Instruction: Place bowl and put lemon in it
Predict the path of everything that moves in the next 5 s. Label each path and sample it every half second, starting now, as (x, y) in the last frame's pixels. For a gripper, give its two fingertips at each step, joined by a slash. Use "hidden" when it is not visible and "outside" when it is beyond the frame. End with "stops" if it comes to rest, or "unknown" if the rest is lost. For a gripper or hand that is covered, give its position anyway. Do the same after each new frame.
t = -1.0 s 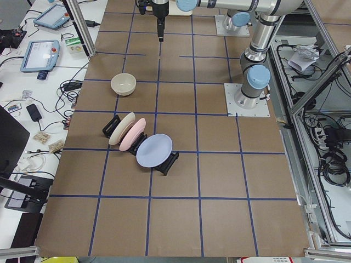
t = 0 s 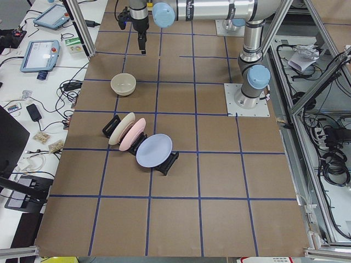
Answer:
cream bowl: (123, 84) (123, 84) (123, 84) (123, 84) (125, 79) (129, 68) (136, 60) (145, 53) (155, 46) (157, 47) (158, 50)
right gripper: (144, 54)/(144, 51) (132, 73)/(132, 70) (120, 93)/(121, 88) (119, 97)/(120, 94) (122, 92)/(123, 90) (126, 80)/(128, 78) (133, 70)/(135, 68) (143, 63)/(145, 61) (153, 56)/(154, 54) (154, 58)/(155, 55) (153, 62)/(153, 58)

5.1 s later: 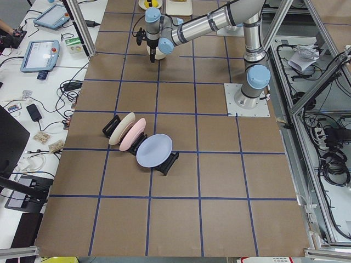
yellow lemon: (151, 3) (153, 19) (156, 35) (158, 44) (159, 48) stops
right gripper: (152, 62)/(153, 59) (157, 53)/(157, 50) (161, 44)/(161, 41) (163, 40)/(163, 37) (163, 40)/(163, 37) (163, 40)/(163, 37) (163, 39)/(163, 36) stops
left gripper: (150, 6)/(151, 2) (153, 22)/(154, 17) (156, 37)/(157, 32) (157, 46)/(158, 41) (158, 50)/(159, 44) (158, 50)/(159, 44) (155, 44)/(156, 38) (152, 32)/(153, 27) (149, 19)/(150, 14) (147, 8)/(148, 4) (147, 8)/(148, 4)

